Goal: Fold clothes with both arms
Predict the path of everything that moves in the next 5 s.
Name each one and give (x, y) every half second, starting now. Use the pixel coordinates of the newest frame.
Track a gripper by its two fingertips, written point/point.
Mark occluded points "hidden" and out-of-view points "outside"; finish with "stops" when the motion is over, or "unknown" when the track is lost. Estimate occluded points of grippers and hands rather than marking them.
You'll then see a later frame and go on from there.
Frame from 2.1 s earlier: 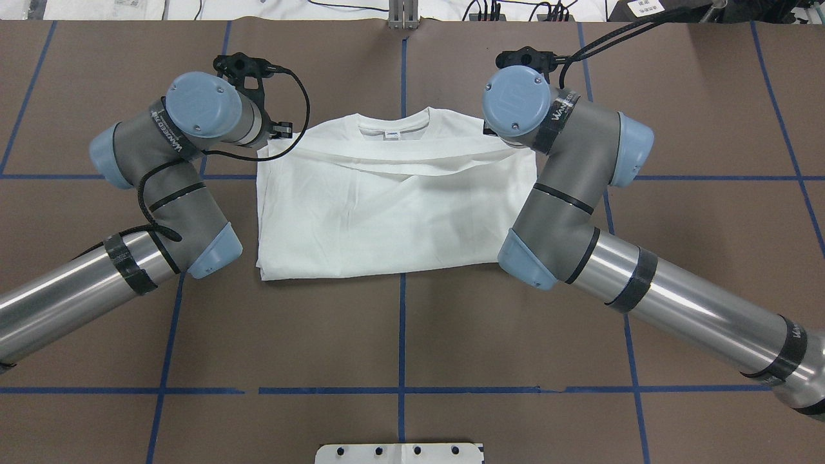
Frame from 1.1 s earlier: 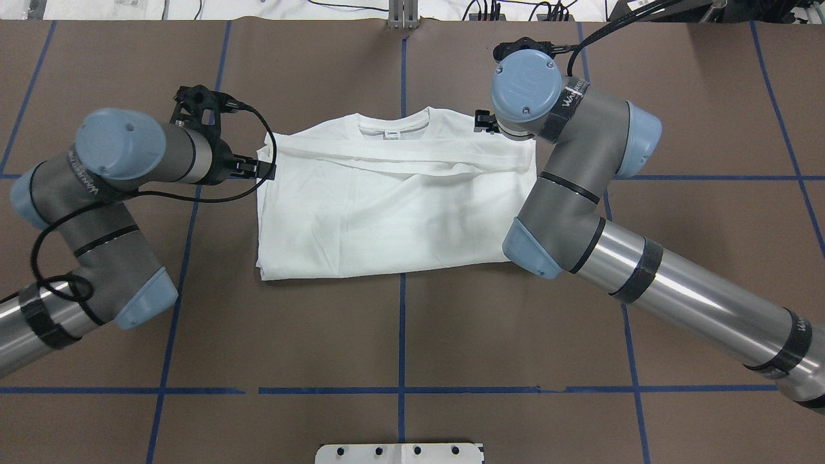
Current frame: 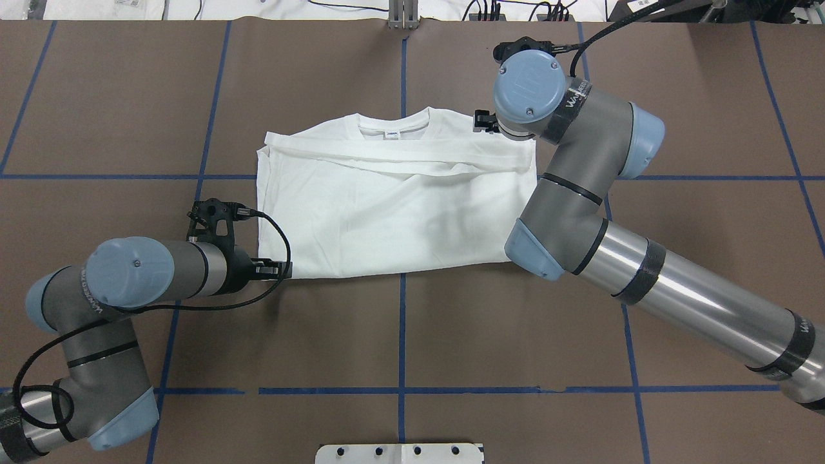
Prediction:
white T-shirt: (394, 197) (393, 196) (379, 187) (342, 167) (320, 153) (317, 150) (316, 148) (316, 148) (316, 148) (316, 148) (342, 155)
robot's left gripper: (260, 266)/(292, 268) (280, 269)/(282, 269) (240, 224)/(242, 225) (197, 120)/(199, 120) (210, 58)/(213, 59) (193, 58)/(224, 67) (185, 65)/(228, 77) (184, 68)/(228, 79) stops
robot's right gripper: (492, 130)/(541, 130) (493, 130)/(541, 130) (493, 130)/(541, 130) (488, 131)/(537, 131) (470, 141)/(518, 144) (417, 159)/(461, 174) (399, 185)/(434, 202) (403, 203)/(431, 215) (410, 206)/(430, 214) (419, 208)/(420, 209) (458, 194)/(459, 194)

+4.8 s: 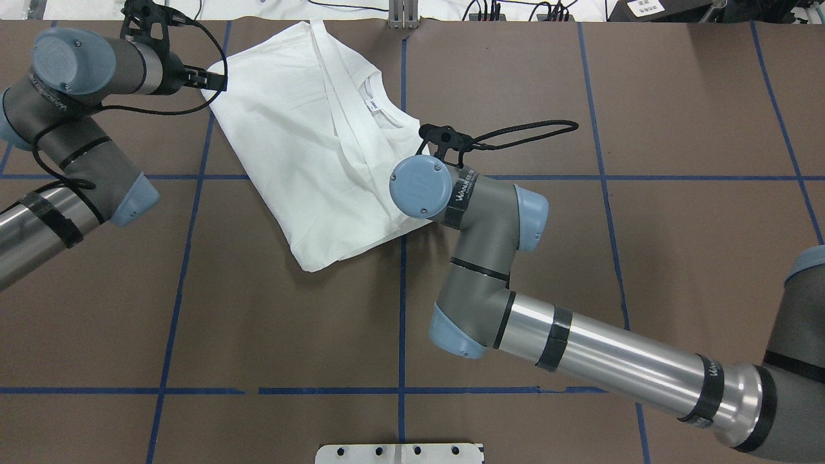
white T-shirt: (329, 146) (365, 171) (379, 201) stops
robot's right gripper: (436, 196)/(437, 196) (478, 226)/(480, 226) (453, 294)/(455, 294) (437, 268)/(470, 274) (394, 205)/(444, 213) (384, 207)/(428, 210) (387, 223)/(430, 224) (406, 229)/(448, 223) (457, 223)/(499, 209) (523, 235)/(570, 220) (458, 231)/(507, 226)

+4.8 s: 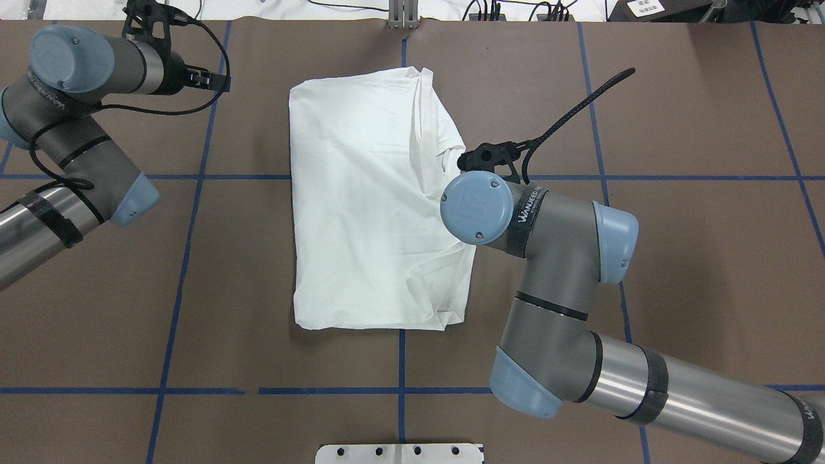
robot's left gripper: (185, 72)/(228, 83) (183, 75)/(226, 86) (180, 76)/(223, 88) (180, 77)/(223, 88) (179, 77)/(222, 88) (178, 78)/(221, 89) (178, 78)/(221, 90) (178, 79)/(222, 90) (179, 80)/(222, 91) (177, 81)/(220, 92) (190, 91)/(232, 99)
robot's right gripper: (491, 229)/(540, 219) (415, 247)/(463, 247) (413, 270)/(460, 271) (435, 280)/(481, 280) (476, 290)/(523, 288) (460, 263)/(510, 261) (411, 181)/(458, 182) (403, 147)/(447, 149) (437, 148)/(479, 142) (489, 143)/(532, 130) (476, 145)/(523, 140)

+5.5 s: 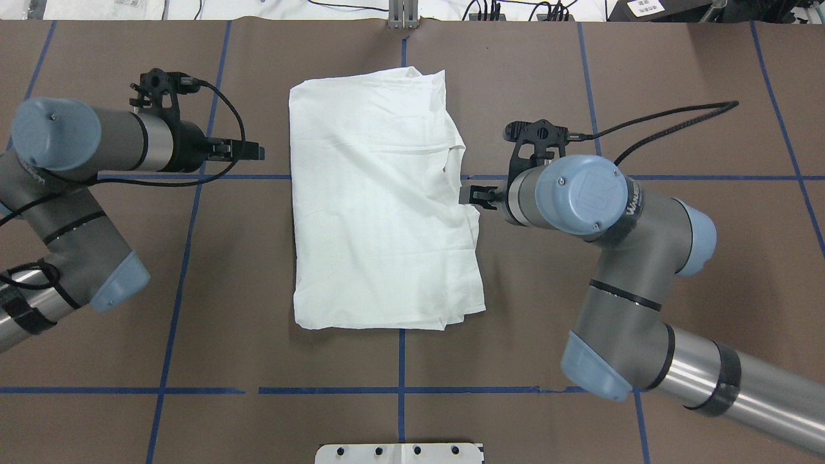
robot's left gripper: (225, 155)/(265, 157) (276, 257)/(316, 254) (282, 300)/(326, 295) (299, 307)/(326, 305) (313, 311)/(321, 310) (317, 311)/(318, 311) stops
robot's right gripper: (472, 200)/(521, 205) (470, 232)/(519, 240) (468, 236)/(518, 243) (468, 238)/(517, 246) (466, 243)/(515, 251) (452, 272)/(495, 292) (446, 295)/(485, 324) (431, 301)/(465, 331) (427, 302)/(452, 326) (429, 305)/(438, 315) (432, 296)/(434, 298)

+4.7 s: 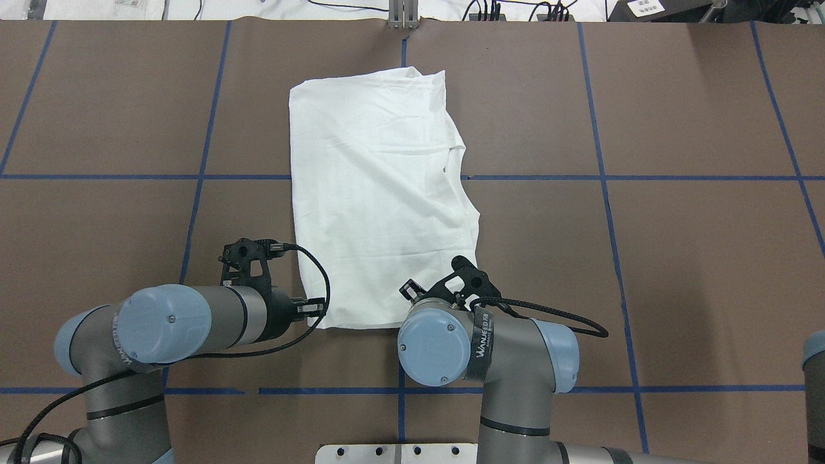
white T-shirt: (380, 202) (380, 199) (380, 235) (380, 259) (372, 236) (364, 212) (361, 192) (362, 187) stops
robot's left gripper: (318, 307)/(319, 307) (321, 307)/(322, 307) (318, 317)/(319, 316) (311, 328)/(312, 328) (300, 244)/(301, 244) (290, 177)/(291, 177) (294, 132)/(295, 132) (277, 114)/(304, 118) (217, 92)/(260, 110) (208, 96)/(251, 113) (208, 96)/(250, 114)
robot's right gripper: (429, 303)/(434, 308) (433, 293)/(435, 295) (449, 322)/(452, 324) (450, 328)/(453, 330) (430, 242)/(433, 244) (409, 181)/(411, 183) (411, 156)/(414, 157) (405, 138)/(428, 148) (377, 149)/(420, 166) (387, 138)/(424, 153) (402, 132)/(433, 147)

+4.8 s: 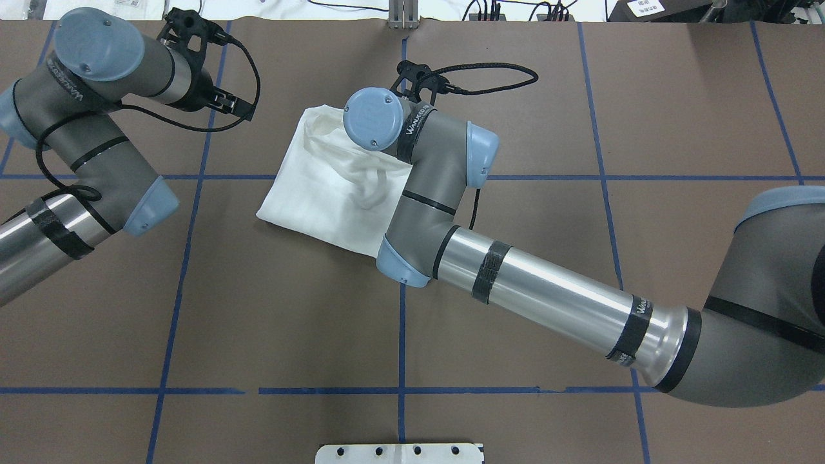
white T-shirt: (362, 186) (368, 182) (374, 178) (377, 176) (379, 175) (381, 174) (382, 173) (393, 164) (400, 159) stops
robot's left gripper: (208, 96)/(250, 114) (208, 97)/(250, 114) (208, 97)/(250, 114) (207, 97)/(250, 114) (205, 99)/(247, 116) (202, 101)/(245, 118) (203, 100)/(246, 118) (203, 100)/(245, 117) (195, 107)/(237, 125) (139, 102)/(182, 124) outside/(4, 123)
robot's right gripper: (402, 129)/(435, 144) (405, 144)/(424, 153) (428, 138)/(429, 138) (440, 121)/(445, 122) (388, 109)/(427, 119) (357, 161)/(399, 171) (387, 153)/(427, 162) (429, 116)/(468, 124) (482, 56)/(528, 56) (574, 29)/(630, 20) (753, 64)/(807, 49)

